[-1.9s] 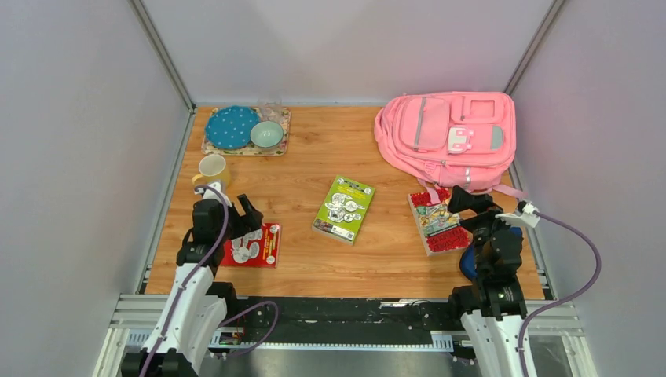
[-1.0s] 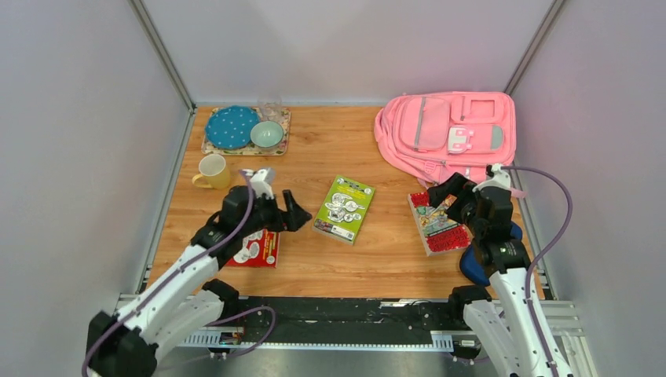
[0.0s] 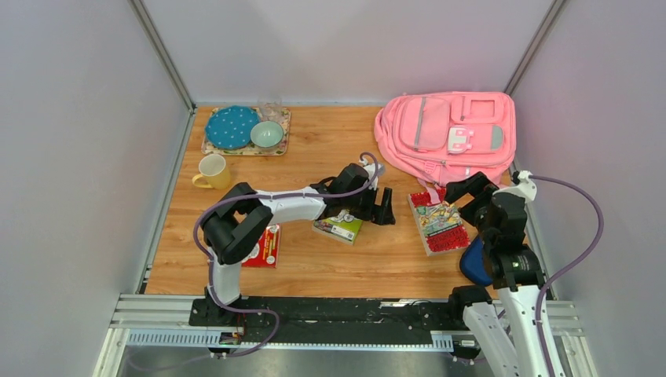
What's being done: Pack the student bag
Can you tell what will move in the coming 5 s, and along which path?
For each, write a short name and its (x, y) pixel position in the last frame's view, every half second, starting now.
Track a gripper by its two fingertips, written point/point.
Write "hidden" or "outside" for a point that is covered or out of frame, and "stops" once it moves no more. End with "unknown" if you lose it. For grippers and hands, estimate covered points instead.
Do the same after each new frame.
pink backpack: (445, 137) (445, 137) (445, 137) (445, 137) (445, 137) (445, 137) (445, 137) (445, 137) (443, 130) (426, 130) (393, 155)
green book: (342, 209) (327, 205) (310, 201) (292, 198) (271, 196) (251, 194) (241, 194) stops
robot's left gripper: (374, 216)/(395, 222) (365, 208)/(389, 214) (340, 199)/(363, 204) (321, 192)/(344, 198) (292, 192)/(315, 195) (269, 197)/(293, 200) (261, 202)/(286, 204) (264, 210)/(290, 210) (269, 217)/(294, 216) (299, 207)/(322, 211) (342, 209)/(362, 222)
robot's right gripper: (449, 184)/(473, 202) (449, 184)/(473, 202) (448, 184)/(473, 203) (448, 184)/(472, 203) (446, 184)/(470, 202) (445, 186)/(469, 205) (459, 183)/(474, 207) (455, 161)/(462, 184) (458, 166)/(458, 166) (440, 147)/(440, 147) (407, 184)/(407, 184)

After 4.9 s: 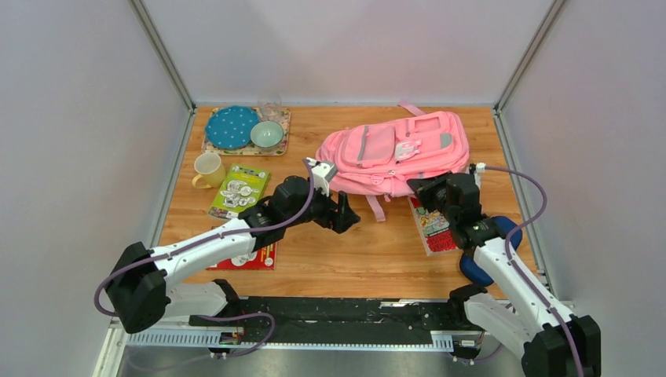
pink backpack: (393, 154) (388, 160) (383, 166) (382, 168) (384, 170) (384, 170) (381, 170) (377, 173) (360, 177) (349, 181) (353, 184)
robot's left gripper: (338, 206)/(359, 217) (357, 220)/(376, 236) (362, 218)/(382, 235) (370, 218)/(389, 235) (373, 210)/(392, 227) (378, 209)/(383, 213) (379, 210)/(379, 210) (341, 222)/(341, 222) (338, 239)/(338, 239) (346, 247)/(346, 247) (357, 250)/(357, 250)
robot's right gripper: (409, 180)/(410, 180) (400, 196)/(400, 196) (401, 198)/(401, 199) (402, 198)/(402, 199) (402, 198)/(402, 198) (403, 197)/(403, 197) (402, 197)/(402, 197) (399, 199)/(399, 200) (403, 178)/(405, 180) (410, 189)/(428, 201) (372, 221)/(384, 236)

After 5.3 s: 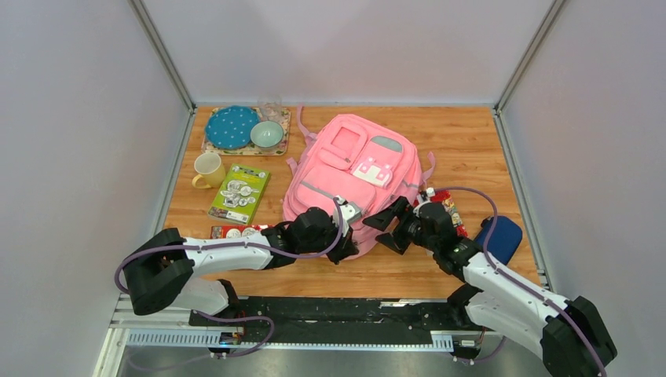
robot's left gripper: (358, 251)/(358, 251) (358, 249)/(358, 249) (329, 238)/(329, 238) (322, 246)/(322, 246) (333, 254)/(333, 254) (342, 255)/(342, 255) (344, 254)/(344, 254) (343, 255)/(343, 255) (327, 246)/(327, 246) (322, 241)/(322, 241) (324, 248)/(324, 248)
robot's right gripper: (364, 220)/(376, 235) (368, 225)/(368, 225) (381, 215)/(381, 215) (383, 197)/(386, 198) (387, 200)/(403, 209) (362, 234)/(374, 248) (354, 231)/(364, 246) (352, 242)/(352, 243) (356, 234)/(356, 234) (355, 230)/(355, 230) (362, 227)/(362, 228)

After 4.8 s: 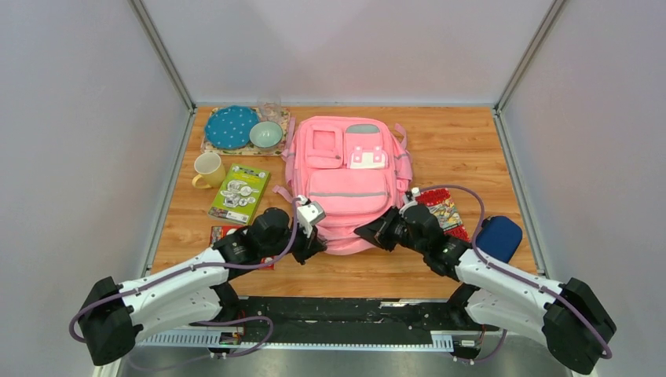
red book with white circles: (241, 247) (241, 247) (241, 247) (241, 247) (241, 247) (241, 247) (241, 247) (241, 247) (248, 246) (260, 246) (261, 245)
robot's left gripper: (324, 246)/(324, 246) (313, 252)/(313, 252) (299, 233)/(302, 235) (279, 224)/(301, 231) (271, 231)/(294, 236) (262, 225)/(289, 231) (226, 227)/(253, 219) (204, 240)/(228, 224) (214, 243)/(236, 228) (229, 242)/(246, 229) (232, 239)/(245, 230)
robot's right gripper: (357, 228)/(357, 229) (370, 231)/(370, 231) (368, 229)/(368, 229) (374, 210)/(392, 220) (398, 217)/(422, 227) (387, 227)/(410, 236) (336, 223)/(358, 226) (293, 227)/(316, 225) (282, 241)/(304, 237) (279, 245)/(293, 244) (287, 244)/(293, 244)

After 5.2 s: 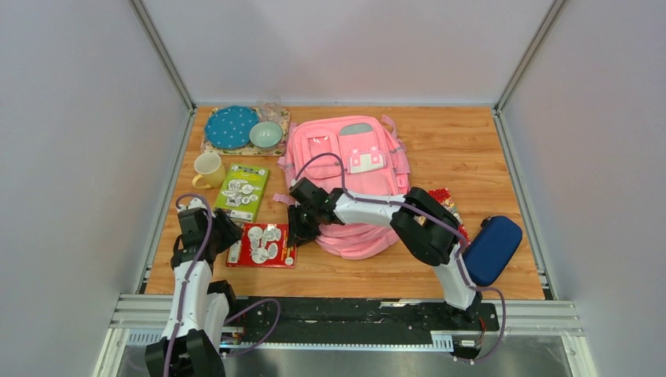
red book with white circles: (261, 245) (262, 243) (272, 238) (292, 227) (313, 217) (310, 216) (309, 217) (308, 218) (309, 216) (307, 213) (306, 208)
robot's left gripper: (232, 239)/(244, 231) (235, 238)/(244, 232) (220, 227)/(240, 214) (229, 211)/(249, 201) (278, 232)/(287, 222) (279, 222)/(286, 212) (285, 218)/(292, 208) (289, 210)/(290, 208) (291, 203)/(292, 201) (287, 203)/(288, 201) (285, 199)/(285, 198)
robot's right gripper: (287, 244)/(292, 244) (291, 243)/(292, 243) (281, 230)/(282, 230) (320, 177)/(321, 177) (338, 222)/(339, 223) (331, 218)/(332, 218) (329, 221)/(330, 222) (328, 220)/(343, 228) (348, 221)/(365, 233) (339, 231)/(353, 242) (326, 222)/(339, 235)

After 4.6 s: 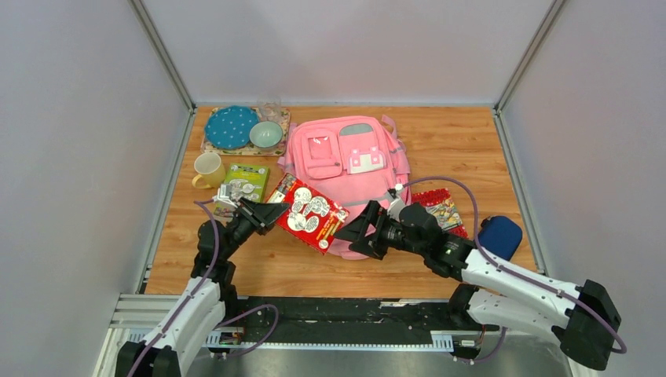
red book with white circles: (307, 212) (306, 207) (307, 207) (345, 201) (409, 203) (442, 208) (443, 211) (443, 214) (441, 216) (441, 220) (443, 226)
robot's left gripper: (288, 205)/(288, 203) (285, 198)/(284, 197) (287, 197)/(286, 196) (297, 208)/(305, 201) (334, 212)/(351, 226) (347, 205)/(359, 226) (348, 204)/(358, 225) (351, 206)/(360, 226) (353, 213)/(355, 216) (354, 209)/(354, 209) (362, 187)/(362, 187)
robot's right gripper: (335, 233)/(349, 244) (324, 220)/(336, 233) (320, 214)/(321, 216) (350, 212)/(353, 214) (426, 216)/(430, 218) (446, 222)/(450, 224) (447, 224)/(451, 227) (445, 226)/(448, 229) (443, 227)/(447, 230) (443, 230)/(446, 233) (448, 238)/(451, 241)

